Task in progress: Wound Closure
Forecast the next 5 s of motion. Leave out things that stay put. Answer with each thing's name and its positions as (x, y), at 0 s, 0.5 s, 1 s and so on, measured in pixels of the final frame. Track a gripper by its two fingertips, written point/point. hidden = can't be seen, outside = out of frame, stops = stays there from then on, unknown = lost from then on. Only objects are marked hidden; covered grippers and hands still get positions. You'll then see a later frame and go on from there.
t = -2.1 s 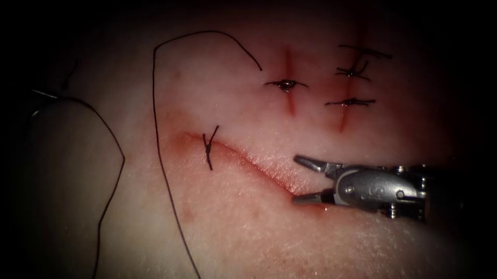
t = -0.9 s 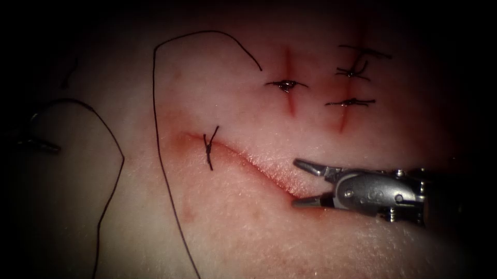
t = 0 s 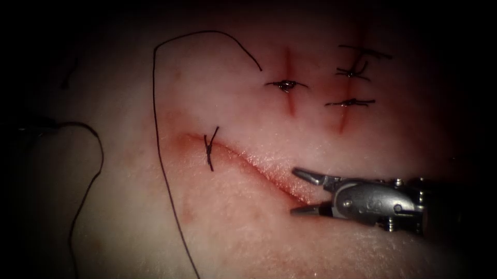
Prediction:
curved suture needle: (61, 132) (65, 124) (127, 133) (183, 141) (220, 146) (227, 149) (225, 151) (222, 151) (224, 151) (243, 152) (262, 152)
black suture thread: (153, 151) (153, 151) (166, 153) (177, 153) (184, 154) (185, 155) (185, 155) (183, 154) (181, 151) (180, 146) (178, 140)
left gripper: (59, 124)/(57, 130) (58, 115)/(57, 121) (126, 124)/(125, 133) (184, 131)/(182, 141) (223, 135)/(221, 145) (233, 138)/(231, 147) (233, 139)/(231, 149) (230, 139)/(229, 149) (224, 137)/(223, 150) (207, 126)/(211, 158) (191, 116)/(200, 165)
right gripper: (292, 170)/(290, 212) (298, 181)/(294, 223) (318, 173)/(303, 221) (313, 154)/(295, 203) (289, 132)/(269, 182) (251, 116)/(229, 163) (238, 106)/(214, 152) (233, 109)/(214, 144) (231, 117)/(223, 132) (245, 115)/(238, 128) (258, 113)/(252, 124)

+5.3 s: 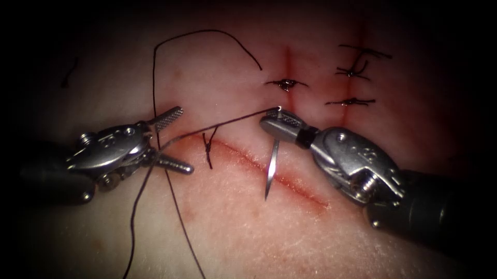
curved suture needle: (273, 153) (276, 139) (269, 131) (260, 129) (264, 122) (262, 123) (256, 135) (250, 149) (244, 164) (238, 167) (231, 171)
black suture thread: (178, 137) (177, 128) (176, 127) (175, 133) (174, 136) (175, 141) (175, 145) (175, 150) (175, 154) (172, 156) (169, 157)
left gripper: (182, 110)/(193, 170) (206, 129)/(217, 185) (227, 149)/(239, 201) (234, 169)/(247, 216) (222, 186)/(235, 233) (222, 192)/(236, 239) (219, 191)/(232, 239) (213, 190)/(227, 237) (208, 189)/(221, 235) (210, 191)/(223, 236) (212, 193)/(224, 237)
right gripper: (266, 112)/(261, 122) (269, 107)/(264, 115) (264, 99)/(258, 108) (261, 88)/(253, 97) (265, 83)/(256, 93) (260, 91)/(251, 100) (254, 108)/(245, 117) (248, 126)/(239, 135) (241, 144)/(232, 153) (235, 148)/(225, 158) (229, 152)/(219, 162)

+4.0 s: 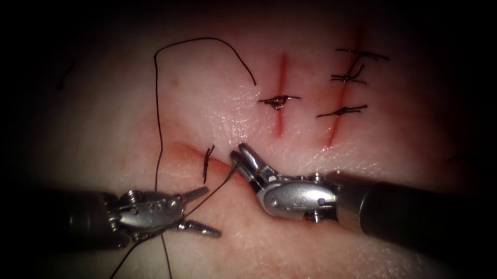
curved suture needle: (244, 164) (238, 167) (231, 171) (225, 175) (241, 177) (250, 172) (242, 160) (235, 171) (228, 182) (231, 180) (236, 174)
black suture thread: (175, 154) (172, 156) (169, 157) (166, 158) (172, 160) (171, 160) (169, 149) (163, 146) (157, 144) (156, 141) (158, 139)
left gripper: (208, 189)/(221, 235) (210, 191)/(223, 236) (212, 193)/(224, 237) (214, 195)/(226, 238) (223, 198)/(235, 239) (221, 205)/(231, 246) (221, 205)/(230, 245) (211, 206)/(220, 246) (202, 208)/(209, 247) (199, 210)/(206, 247) (197, 211)/(203, 248)
right gripper: (241, 144)/(232, 153) (235, 148)/(225, 158) (229, 152)/(219, 162) (223, 156)/(212, 166) (241, 160)/(229, 169) (256, 152)/(243, 164) (241, 126)/(232, 135) (234, 142)/(227, 150) (228, 158)/(222, 165) (235, 148)/(224, 161) (245, 131)/(229, 152)

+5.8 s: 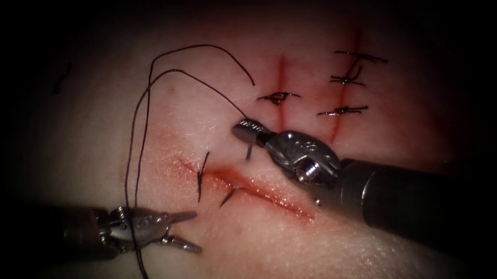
curved suture needle: (241, 164) (240, 170) (240, 175) (246, 169) (250, 168) (241, 186) (231, 204) (227, 232) (235, 224) (235, 188) (233, 160)
black suture thread: (166, 128) (165, 129) (166, 130) (178, 126) (189, 125) (195, 130) (200, 134) (202, 150) (199, 153) (200, 147) (202, 143)
left gripper: (196, 214)/(201, 250) (203, 210)/(204, 242) (211, 203)/(209, 233) (226, 189)/(222, 223) (237, 180)/(231, 216) (232, 194)/(227, 220) (227, 207)/(222, 224) (221, 228)/(215, 239) (220, 225)/(212, 238) (227, 201)/(221, 216) (237, 186)/(234, 202)
right gripper: (239, 121)/(232, 129) (242, 130)/(229, 144) (247, 136)/(230, 154) (260, 132)/(246, 149) (272, 126)/(261, 144) (287, 112)/(274, 136) (302, 98)/(286, 129) (318, 93)/(299, 134) (307, 165)/(307, 209) (296, 177)/(295, 211) (282, 172)/(276, 195)

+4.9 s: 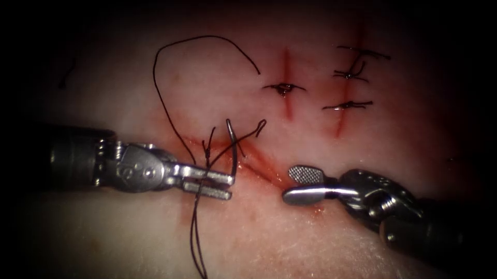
curved suture needle: (233, 155) (234, 178) (221, 191) (220, 193) (223, 195) (226, 199) (233, 201) (266, 206) (292, 210) (291, 208) (290, 194)
left gripper: (234, 180)/(231, 196) (252, 211)/(248, 224) (248, 223)/(245, 236) (248, 226)/(244, 238) (248, 230)/(244, 241) (249, 233)/(244, 245) (248, 226)/(241, 248) (221, 183)/(211, 245) (180, 157)/(188, 210) (245, 201)/(251, 240) (253, 177)/(257, 199)
right gripper: (289, 171)/(283, 196) (256, 177)/(250, 193) (237, 182)/(229, 198) (237, 179)/(230, 196) (227, 178)/(220, 195) (213, 189)/(210, 200) (218, 191)/(215, 198) (248, 189)/(246, 195) (275, 190)/(273, 196) (274, 187)/(272, 194) (274, 171)/(272, 177)

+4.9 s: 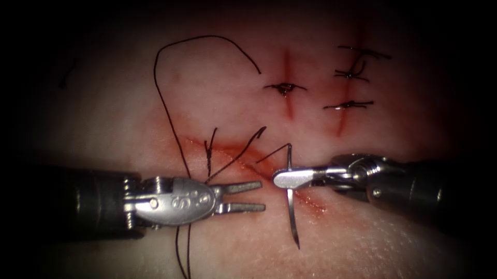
curved suture needle: (291, 196) (283, 184) (283, 171) (282, 157) (275, 150) (259, 155) (248, 157) (246, 157) (240, 167) (238, 174) (246, 172)
black suture thread: (203, 143) (200, 137) (201, 136) (203, 135) (202, 135) (198, 137) (195, 138) (193, 139) (192, 142) stops
left gripper: (261, 184)/(265, 208) (223, 147)/(226, 162) (231, 155)/(232, 167) (239, 163)/(238, 172) (241, 165)/(239, 179) (234, 158)/(232, 188) (229, 156)/(227, 195) (229, 160)/(226, 197) (225, 163)/(224, 200) (223, 172)/(221, 209) (222, 190)/(219, 225)
right gripper: (276, 174)/(273, 181) (269, 158)/(266, 165) (269, 141)/(267, 149) (269, 125)/(268, 133) (265, 116)/(263, 125) (252, 120)/(248, 130) (245, 124)/(239, 134) (245, 127)/(239, 139) (241, 133)/(234, 146) (240, 138)/(233, 150) (247, 136)/(240, 150)

